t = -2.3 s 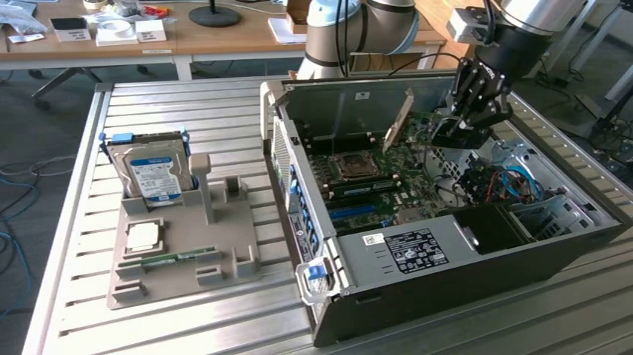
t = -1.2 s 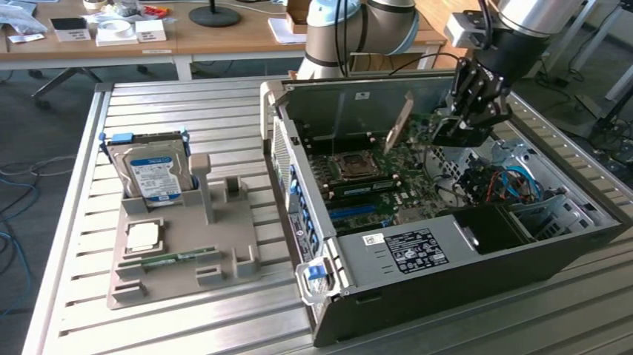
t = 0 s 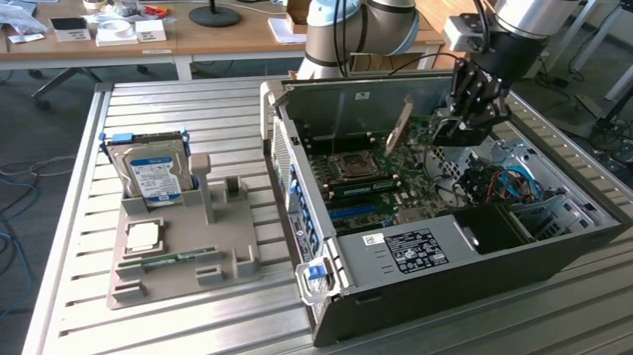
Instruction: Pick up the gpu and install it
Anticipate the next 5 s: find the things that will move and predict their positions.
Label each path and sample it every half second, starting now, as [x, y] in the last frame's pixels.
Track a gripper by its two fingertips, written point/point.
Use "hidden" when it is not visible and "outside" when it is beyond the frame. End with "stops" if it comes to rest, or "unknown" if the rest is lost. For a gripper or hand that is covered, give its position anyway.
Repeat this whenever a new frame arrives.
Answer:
graphics card with metal bracket: [439, 129] [439, 130] [438, 130] [437, 131] [435, 132] [432, 133] [429, 133] stops
gripper: [452, 126]/[455, 134] [451, 126]/[455, 134] [450, 127]/[454, 135] [449, 128]/[453, 135] [446, 128]/[450, 136] [443, 129]/[446, 137] [440, 129]/[444, 137] stops

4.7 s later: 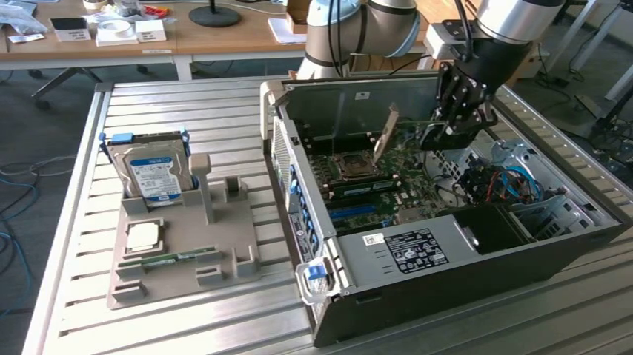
graphics card with metal bracket: [427, 134] [425, 135] [422, 136] [419, 136] [416, 137] [416, 137] [416, 138] [415, 138] [414, 139] [411, 140] [407, 141]
gripper: [438, 131]/[443, 138] [435, 131]/[439, 139] [431, 132]/[435, 140] [428, 133]/[432, 140] [427, 133]/[431, 141] [427, 134]/[430, 141] [426, 134]/[430, 142] [426, 134]/[430, 142] [425, 135]/[429, 143] [422, 136]/[425, 144] [418, 137]/[422, 145]

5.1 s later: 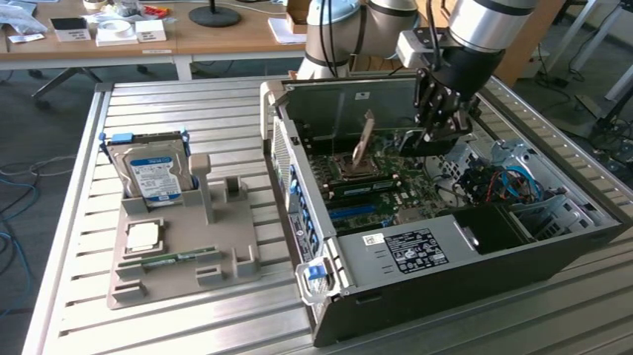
graphics card with metal bracket: [407, 141] [403, 142] [400, 143] [397, 144] [394, 145] [392, 145] [392, 145] stops
gripper: [418, 137]/[421, 145] [415, 138]/[418, 146] [411, 139]/[415, 147] [408, 140]/[412, 148] [406, 141]/[409, 149] stops

